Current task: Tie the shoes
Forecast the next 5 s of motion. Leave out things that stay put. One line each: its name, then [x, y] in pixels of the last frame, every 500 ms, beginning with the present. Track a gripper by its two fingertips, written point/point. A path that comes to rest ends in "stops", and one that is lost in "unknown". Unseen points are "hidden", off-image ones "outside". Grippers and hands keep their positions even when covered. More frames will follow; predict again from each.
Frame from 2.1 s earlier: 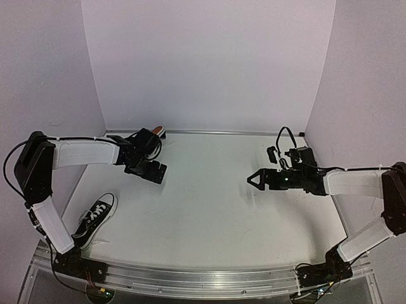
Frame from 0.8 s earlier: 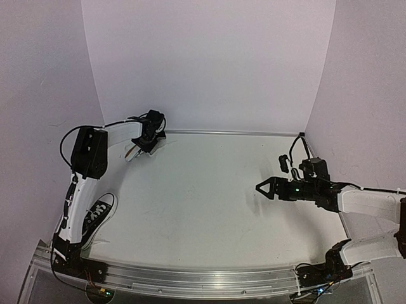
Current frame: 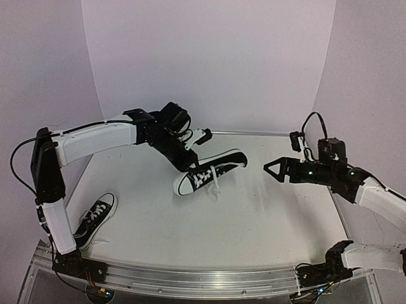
black sneaker with white laces: [210, 172] [197, 210] [204, 202] [204, 199] [206, 201] [209, 204] stops
white shoelace: [211, 181] [206, 225] [208, 220] [207, 217] [209, 219] [206, 218] [204, 217] [204, 219] [204, 219] [205, 215] [205, 211]
left gripper: [192, 174]/[197, 166] [183, 204]/[188, 198] [188, 200]/[193, 193] [183, 208]/[188, 198] [198, 211]/[197, 197] [214, 193]/[214, 183] [202, 204]/[204, 195] [183, 223]/[186, 216] [183, 234]/[186, 227] [203, 246]/[208, 243] [227, 256]/[233, 258]
right gripper: [263, 169]/[265, 165] [265, 179]/[265, 175] [248, 182]/[249, 178] [223, 177]/[224, 174] [221, 197]/[223, 193] [219, 216]/[219, 211] [214, 219]/[216, 215] [195, 225]/[195, 218] [197, 230]/[194, 221] [218, 217]/[217, 210] [236, 201]/[237, 197]

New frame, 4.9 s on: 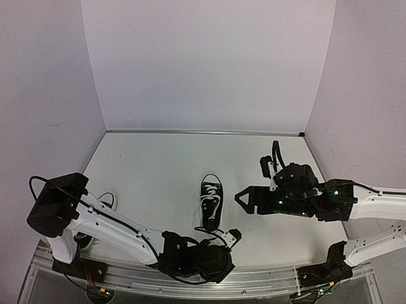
white shoelace: [205, 211] [204, 210] [201, 208] [195, 208] [192, 206] [194, 204] [195, 209] [191, 214] [191, 214] [194, 212] [207, 204]
left gripper: [226, 255]/[232, 258] [221, 251]/[227, 252] [193, 234]/[197, 235] [161, 221]/[165, 220] [154, 208]/[157, 205] [165, 197]/[169, 190] [157, 233]/[163, 226] [155, 237]/[160, 231] [174, 221]/[179, 216] [189, 216]/[194, 212] [247, 158]/[248, 156]
right gripper: [235, 199]/[235, 195] [238, 206]/[240, 201] [233, 211]/[233, 206] [223, 219]/[221, 213] [224, 211]/[223, 205] [228, 185]/[228, 181] [220, 189]/[219, 184] [220, 188]/[219, 183] [222, 183]/[223, 179] [236, 180]/[237, 176] [271, 165]/[272, 161]

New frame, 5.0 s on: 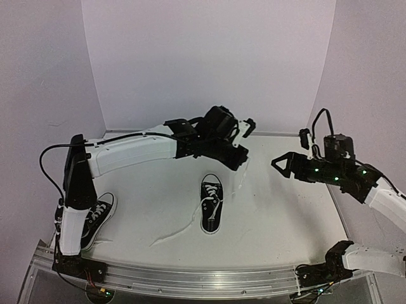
white shoelace: [207, 204] [210, 209] [210, 210] [210, 210] [210, 210] [212, 209] [214, 205] [214, 199] [209, 195] [199, 198] [196, 201]
left gripper: [247, 158]/[248, 156] [243, 211]/[245, 209] [186, 221]/[191, 215] [167, 235]/[174, 230] [161, 244]/[168, 240] [174, 231]/[176, 229] [197, 203]/[199, 201] [203, 186]/[204, 184] [192, 188]/[194, 186] [188, 194]/[190, 192] [192, 191]/[193, 190]
right gripper: [271, 165]/[272, 161] [279, 180]/[280, 177] [262, 219]/[262, 215] [257, 230]/[256, 226] [253, 232]/[251, 228] [254, 236]/[251, 232] [255, 236]/[252, 233] [239, 188]/[238, 185] [198, 176]/[198, 174] [189, 175]/[188, 173] [206, 179]/[206, 175]

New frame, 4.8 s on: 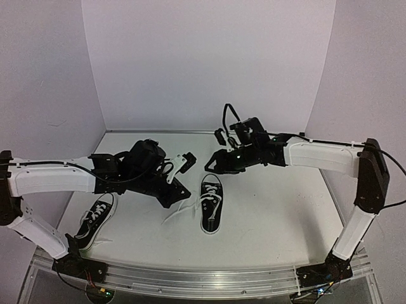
white shoelace: [196, 201] [197, 200] [197, 201] [197, 201] [198, 199] [201, 197] [202, 198] [201, 200] [201, 204] stops
left gripper: [190, 196]/[191, 194] [196, 187]/[196, 185] [199, 184]/[200, 182] [200, 184]/[201, 182] [199, 180]/[200, 178] [205, 177]/[206, 175] [207, 179]/[208, 177] [207, 188]/[208, 186] [207, 198]/[207, 195] [209, 198]/[210, 196] [212, 197]/[213, 195]
right gripper: [205, 170]/[205, 167] [207, 188]/[207, 184] [208, 196]/[208, 193] [211, 196]/[211, 193] [214, 194]/[213, 192] [213, 192]/[213, 190] [213, 195]/[212, 193] [213, 194]/[212, 192] [214, 193]/[213, 191] [217, 197]/[216, 194] [220, 202]/[219, 198]

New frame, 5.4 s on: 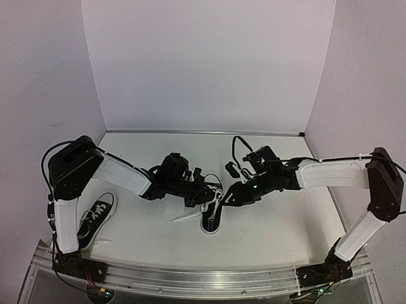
white shoelace: [206, 203] [206, 203] [206, 203] [206, 201] [206, 200] [206, 199] [207, 199] [208, 201] [211, 199] [214, 198] [214, 198]
left gripper: [214, 197]/[215, 194] [215, 196]/[215, 194] [210, 195]/[211, 192] [196, 194]/[198, 190] [181, 193]/[184, 188] [183, 217]/[187, 213] [187, 217]/[190, 215] [178, 208]/[179, 206] [165, 199]/[166, 196] [153, 189]/[154, 187] [149, 190]/[150, 188]
right gripper: [223, 205]/[221, 201] [219, 207]/[218, 203] [217, 209]/[216, 204] [219, 208]/[218, 205] [221, 208]/[220, 206] [222, 207]/[221, 205] [226, 206]/[225, 204] [240, 206]/[240, 204] [263, 210]/[262, 208] [285, 214]/[285, 212] [287, 214]/[286, 212]

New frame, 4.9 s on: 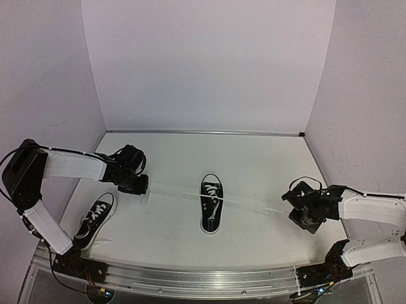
left gripper: [147, 188]/[148, 186] [156, 199]/[158, 196] [155, 199]/[160, 191] [149, 178]/[153, 169] [167, 189]/[172, 183] [187, 202]/[191, 198] [196, 197]/[198, 194] [204, 194]/[205, 192] [211, 193]/[212, 191] stops
right gripper: [290, 215]/[289, 213] [275, 212]/[275, 210] [267, 211]/[268, 201] [273, 197]/[271, 187] [262, 192]/[261, 185] [250, 188]/[251, 184] [241, 191]/[241, 188] [231, 193]/[231, 189] [220, 191]/[216, 185] [214, 192]/[212, 187] [214, 189]/[213, 187]

